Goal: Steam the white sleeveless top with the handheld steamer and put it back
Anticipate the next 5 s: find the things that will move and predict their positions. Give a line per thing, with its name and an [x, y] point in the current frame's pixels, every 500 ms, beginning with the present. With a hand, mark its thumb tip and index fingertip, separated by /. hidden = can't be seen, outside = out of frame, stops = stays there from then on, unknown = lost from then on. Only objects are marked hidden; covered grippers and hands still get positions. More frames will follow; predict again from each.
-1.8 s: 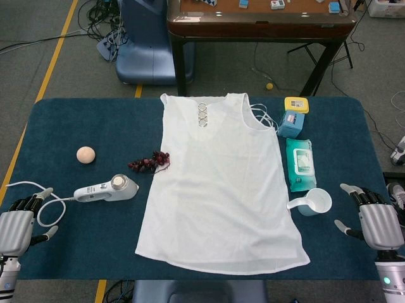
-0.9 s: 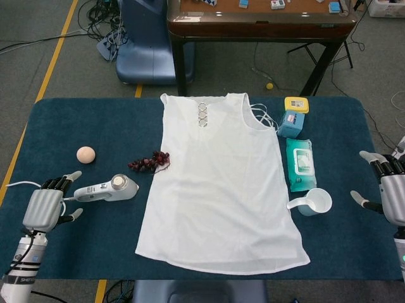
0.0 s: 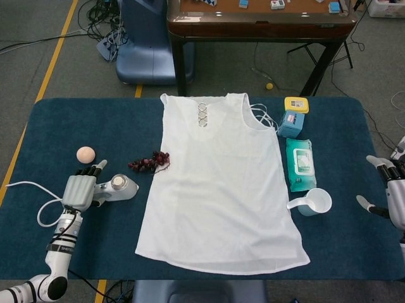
white handheld steamer: [109, 190] [108, 188] [109, 183] [111, 184] [113, 183] [115, 182] [129, 185] [152, 190] [170, 193] [180, 196] [182, 193]
left robot hand: [104, 198]/[106, 161] [102, 192]/[103, 163] [104, 187]/[105, 169] [106, 186]/[108, 173] [106, 185]/[108, 174] [108, 183]/[110, 172] [122, 186]/[123, 174] [144, 191]/[146, 177] [162, 194]/[165, 180] [173, 196]/[176, 183] [175, 193]/[178, 180]
right robot hand: [357, 196]/[366, 157] [358, 197]/[367, 158] [359, 198]/[369, 159] [359, 199]/[370, 161] [358, 201]/[368, 162] [340, 207]/[343, 168] [300, 221]/[289, 192] [260, 238]/[235, 221] [244, 240]/[221, 227] [242, 242]/[220, 229] [242, 244]/[221, 232]

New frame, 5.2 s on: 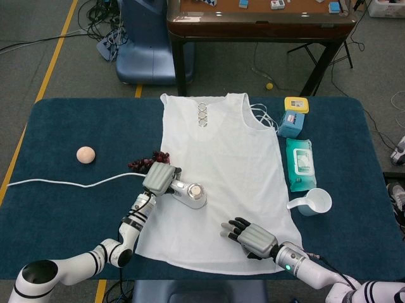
white handheld steamer: [182, 191] [170, 184] [156, 188] [154, 205] [159, 206] [170, 196] [172, 202] [167, 213] [166, 221] [176, 203] [174, 207]
left robot hand: [175, 191]/[178, 178] [163, 185]/[164, 170] [148, 189]/[149, 176] [146, 206]/[148, 192] [150, 207]/[154, 192] [162, 197]/[165, 183] [164, 202]/[167, 188] [159, 213]/[163, 199] [158, 221]/[163, 206] [168, 203]/[171, 189] [166, 209]/[169, 196]
right robot hand: [242, 246]/[221, 234] [242, 246]/[220, 235] [244, 247]/[221, 235] [245, 248]/[223, 236] [246, 249]/[223, 237] [245, 248]/[223, 235] [247, 248]/[225, 236] [250, 251]/[229, 238] stops

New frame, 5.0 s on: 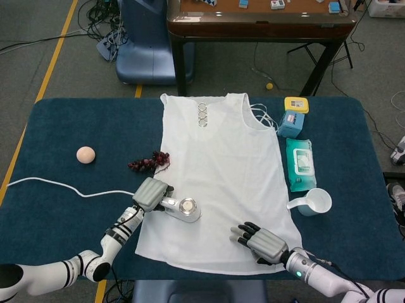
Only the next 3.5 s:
white handheld steamer: [175, 206] [169, 223] [161, 228] [148, 216] [126, 193] [116, 187] [112, 185] [112, 186]
left robot hand: [166, 208]/[170, 194] [160, 225]/[165, 211] [153, 230]/[158, 215] [139, 219]/[143, 203] [118, 197]/[119, 181] [108, 190]/[108, 175] [103, 190]/[108, 158] [96, 191]/[94, 153]
right robot hand: [251, 251]/[230, 238] [251, 252]/[229, 239] [251, 250]/[230, 237] [252, 243]/[231, 222] [262, 234]/[242, 196] [277, 231]/[262, 190] [282, 229]/[269, 187] [295, 219]/[287, 176]

